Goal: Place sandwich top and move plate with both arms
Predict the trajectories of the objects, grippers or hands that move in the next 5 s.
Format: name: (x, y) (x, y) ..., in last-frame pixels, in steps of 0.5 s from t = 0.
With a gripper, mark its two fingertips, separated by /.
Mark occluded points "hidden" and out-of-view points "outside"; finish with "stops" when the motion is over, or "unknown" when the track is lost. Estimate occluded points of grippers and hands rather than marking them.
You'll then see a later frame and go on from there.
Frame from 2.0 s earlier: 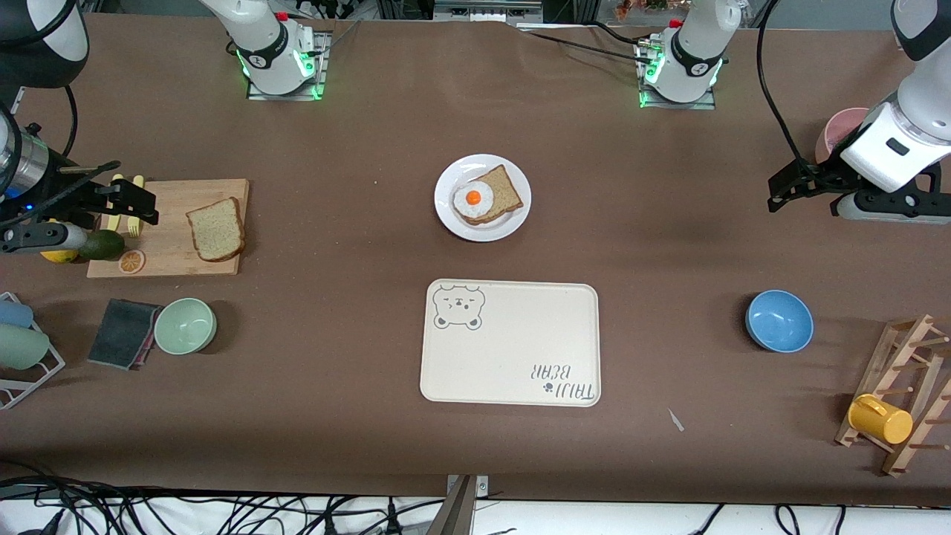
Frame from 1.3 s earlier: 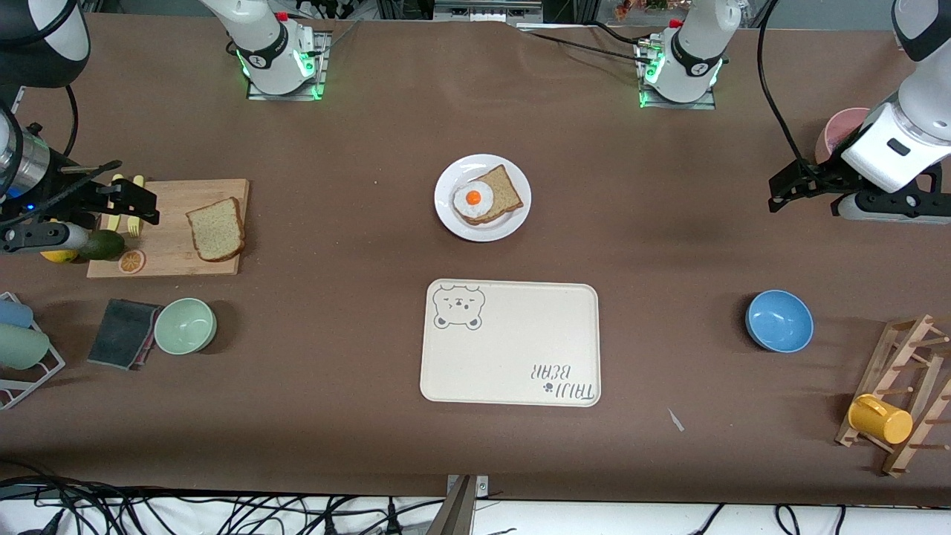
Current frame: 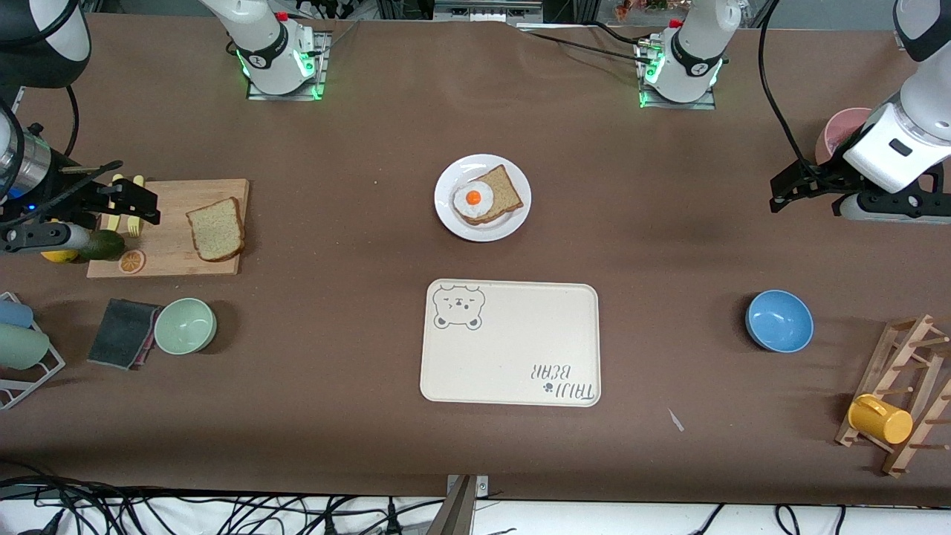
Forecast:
robot's left gripper: (773, 207)/(831, 210) (774, 207)/(831, 210) (774, 207)/(832, 210) (774, 207)/(831, 210) (770, 206)/(827, 210) (765, 206)/(823, 211) (759, 205)/(816, 211) (758, 205)/(816, 211) (753, 226)/(808, 231) (752, 236)/(808, 242) (758, 224)/(814, 229)

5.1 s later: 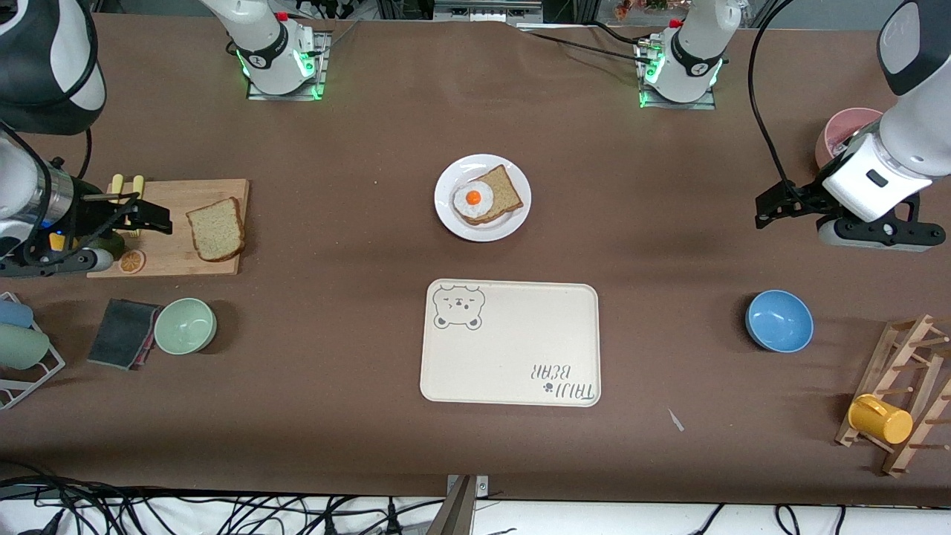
robot's right gripper: (114, 233)/(168, 229) (133, 245)/(184, 241) (146, 253)/(194, 232) (155, 263)/(189, 225) (164, 272)/(187, 228) (167, 271)/(192, 231) (165, 245)/(204, 224) (177, 216)/(220, 208) (195, 212)/(236, 204) (213, 219)/(244, 211) (228, 222)/(246, 217)

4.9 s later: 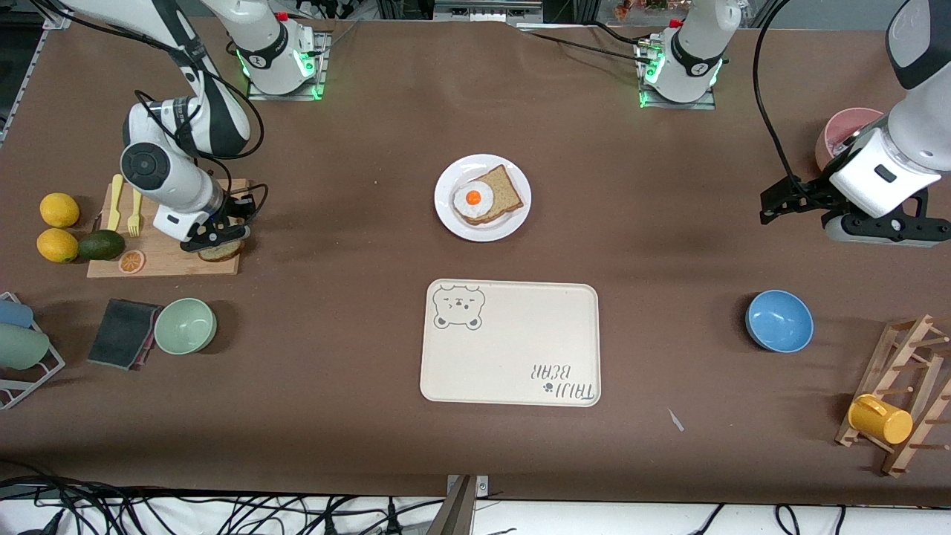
plain bread slice: (217, 230) (217, 230) (217, 230) (217, 230) (218, 231) (222, 235) (227, 238) (235, 241) (283, 237) (344, 215) (407, 183)
robot's right gripper: (227, 222)/(247, 217) (228, 223)/(246, 219) (230, 223)/(243, 219) (231, 224)/(242, 221) (234, 224)/(236, 223) (233, 224)/(235, 224) (232, 229)/(234, 229) (252, 229)/(255, 228) (290, 224)/(292, 224) (376, 196)/(378, 196) (430, 168)/(432, 169)

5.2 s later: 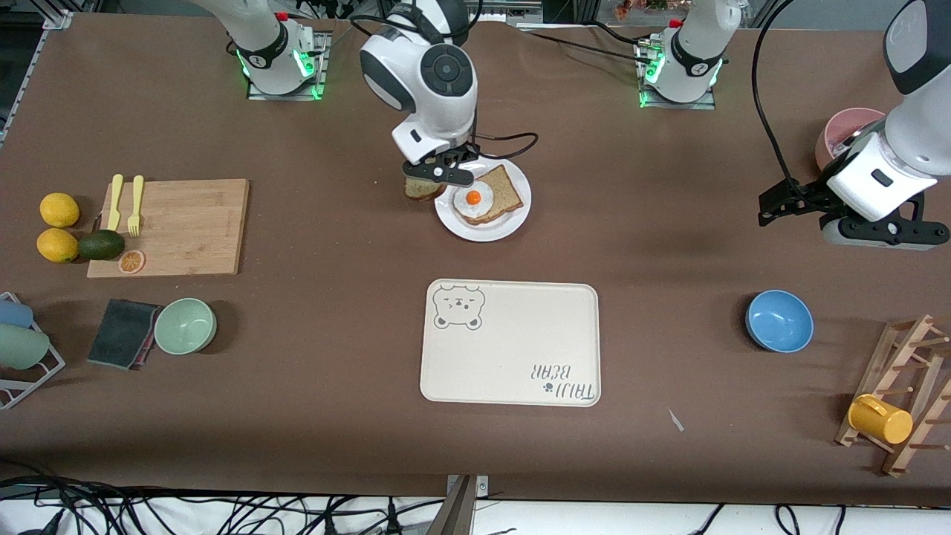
plain bread slice: (426, 174) (451, 173) (463, 179) (465, 189) (468, 196) stops
robot's left gripper: (762, 220)/(818, 224) (762, 220)/(818, 224) (761, 220)/(817, 224) (761, 220)/(817, 224) (760, 219)/(816, 224) (759, 219)/(815, 224) (738, 211)/(792, 219) (667, 183)/(717, 198) (615, 180)/(657, 197) (570, 209)/(605, 222) (533, 220)/(563, 237)
robot's right gripper: (443, 162)/(445, 163) (477, 161)/(479, 161) (481, 171)/(483, 172) (482, 185)/(484, 185) (482, 193)/(488, 194) (471, 195)/(504, 204) (442, 208)/(486, 220) (378, 229)/(427, 237) (261, 239)/(316, 240) (155, 214)/(214, 213) (113, 193)/(173, 192)

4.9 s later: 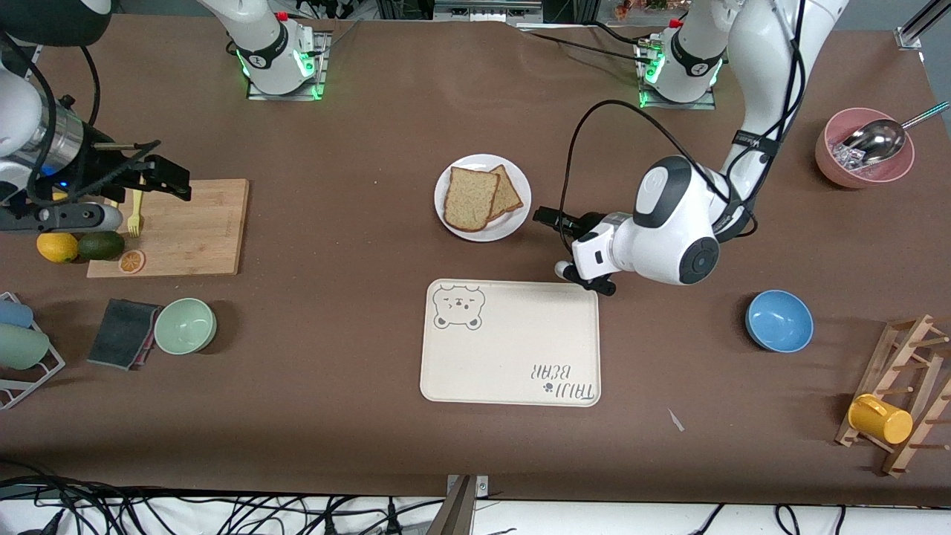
plain bread slice: (471, 199) (471, 199) (471, 199) (471, 199) (471, 199) (471, 199) (470, 200) (474, 210) (485, 228) (498, 287) (503, 337)
white round plate: (483, 198) (483, 198) (483, 198) (483, 198) (483, 198) (483, 198) (482, 198) (488, 207) (497, 224) (510, 281) (514, 328)
darker bread slice: (490, 195) (490, 195) (490, 195) (490, 195) (490, 195) (490, 195) (489, 195) (495, 203) (507, 218) (520, 274) (523, 318)
robot's left gripper: (536, 215)/(567, 231) (516, 220)/(541, 237) (514, 216)/(532, 230) (514, 217)/(527, 230) (508, 215)/(521, 227) (505, 213)/(514, 222) (507, 218)/(508, 219) (513, 226)/(514, 227) (526, 245)/(527, 247) (543, 297)/(544, 299) (551, 340)/(553, 341)
robot's right gripper: (125, 197)/(185, 195) (105, 192)/(164, 191) (107, 195)/(167, 194) (102, 197)/(161, 197) (105, 198)/(165, 196) (112, 210)/(171, 209) (116, 214)/(174, 213) stops

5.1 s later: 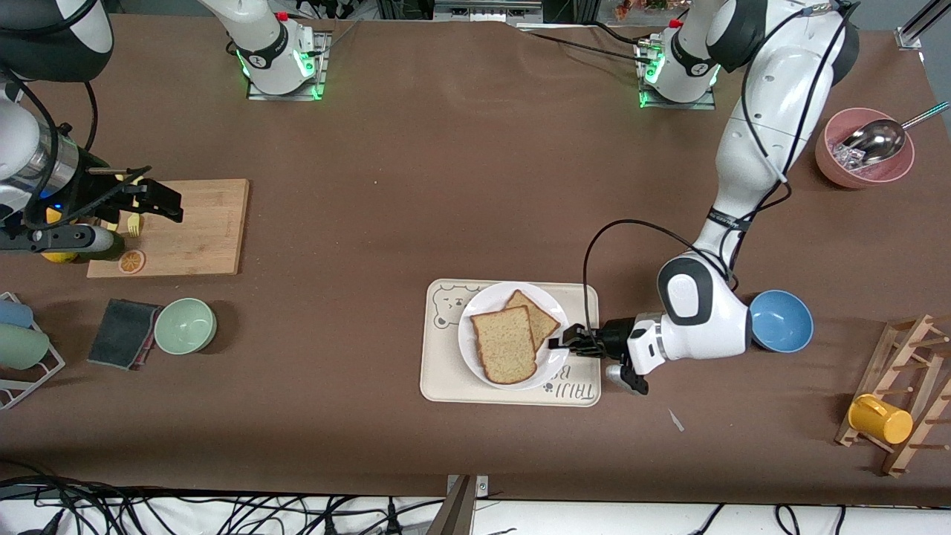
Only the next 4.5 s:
robot's left gripper: (548, 344)/(550, 345) (536, 345)/(537, 345) (539, 346)/(540, 347) (538, 345)/(547, 349) (551, 351)/(573, 363) (595, 351)/(621, 369) (646, 322)/(678, 346) (696, 292)/(746, 313) (741, 227)/(799, 241) (763, 182)/(824, 191)

